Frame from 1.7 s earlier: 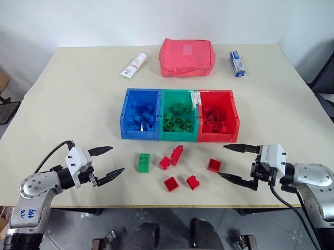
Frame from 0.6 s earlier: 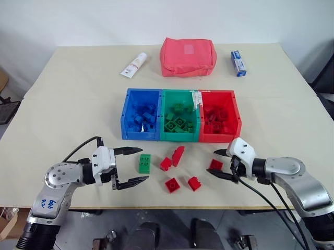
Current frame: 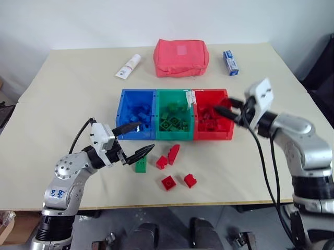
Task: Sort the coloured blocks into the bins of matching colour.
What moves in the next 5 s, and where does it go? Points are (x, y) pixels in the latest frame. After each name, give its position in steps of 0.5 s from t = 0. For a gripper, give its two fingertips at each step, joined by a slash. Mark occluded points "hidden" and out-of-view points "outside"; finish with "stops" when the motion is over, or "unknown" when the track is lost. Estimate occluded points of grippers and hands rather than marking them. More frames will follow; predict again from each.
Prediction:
red square block: (223, 105) (215, 107) (207, 110) (206, 111) (208, 111) (206, 111) (204, 111) (203, 112) (206, 112) (207, 112) hidden
red square block: (190, 181) (190, 181) (189, 181) (193, 176) (201, 161) (214, 120) (217, 115) (218, 116) (220, 117) (221, 117) (224, 118)
red square block: (169, 183) (168, 183) (167, 184) (169, 184) (170, 184) (169, 185) (169, 184) (169, 183) (170, 183) (173, 185) (201, 138)
left gripper: (141, 123)/(155, 145) (142, 136)/(151, 161) (143, 150)/(146, 176) (142, 154)/(145, 181) (139, 152)/(145, 178) (137, 136)/(148, 158) (125, 140)/(134, 163) (124, 152)/(128, 176) (173, 172)/(171, 202) (173, 179)/(174, 195) (199, 134)/(204, 145)
right gripper: (226, 98)/(213, 108) (220, 124)/(213, 141) (215, 149)/(213, 173) (195, 160)/(195, 183) (196, 155)/(194, 167) (218, 103)/(207, 113) (229, 120)/(220, 138) (236, 149)/(231, 176) (230, 162)/(228, 191) (229, 165)/(224, 194) (252, 146)/(237, 167)

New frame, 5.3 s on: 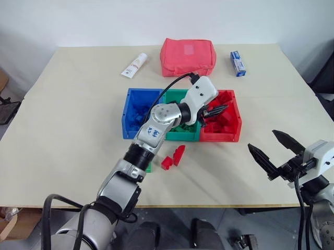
red square block: hidden (210, 112) (209, 111) (207, 111) (206, 110) (207, 110) (211, 111) hidden (202, 110) stops
red square block: (225, 118) (224, 118) (221, 116) (219, 115) (218, 115) (219, 115) (223, 115) hidden (216, 115) stops
red square block: (223, 98) (219, 114) (224, 119) (224, 120) (223, 120) (225, 120) (229, 121) (226, 121) (220, 120) stops
red curved block: (178, 155) (178, 155) (178, 155) (177, 155) (176, 155) (179, 154) (209, 123) (214, 108) (210, 107) (214, 110) (212, 110)
small red block: (166, 163) (166, 162) (166, 162) (165, 162) (164, 163) (162, 167) (165, 167) (163, 167) stops
left gripper: (220, 95)/(228, 105) (188, 114)/(198, 129) (132, 140)/(142, 160) (135, 146)/(146, 167) (176, 147)/(187, 164) (178, 149)/(184, 160) (206, 117)/(217, 130) (212, 102)/(222, 116) (168, 121)/(174, 146) (111, 146)/(119, 169) (153, 148)/(157, 173)
right gripper: (272, 130)/(248, 144) (256, 132)/(236, 149) (227, 139)/(216, 164) (221, 147)/(214, 173) (226, 151)/(218, 177) (231, 151)/(219, 176) (252, 150)/(234, 169) (274, 147)/(248, 162) (236, 139)/(221, 163) (212, 147)/(208, 175) (221, 156)/(217, 183)

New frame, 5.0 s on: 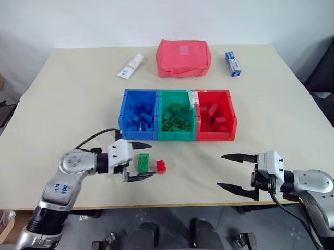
small red block: (161, 167) (161, 167) (193, 128) hidden (202, 114) stops
green block: (143, 163) (144, 163) (146, 162) hidden (140, 164) (142, 164) (142, 164) (141, 164) (144, 160) (159, 139) (175, 119)
left gripper: (152, 147)/(156, 172) (162, 158)/(165, 177) (193, 122)/(201, 135) (220, 98)/(230, 109) (193, 109)/(205, 132) (125, 142)/(134, 165) (132, 148)/(142, 165) (139, 155)/(150, 166) (145, 148)/(156, 158) (162, 125)/(173, 140) (178, 102)/(190, 121)
right gripper: (221, 156)/(217, 183) (224, 159)/(217, 186) (247, 150)/(230, 170) (265, 141)/(241, 157) (249, 136)/(230, 157) (216, 141)/(209, 168) (214, 146)/(209, 174) (212, 151)/(209, 180) (217, 150)/(212, 178) (234, 143)/(221, 166) (250, 136)/(230, 154)

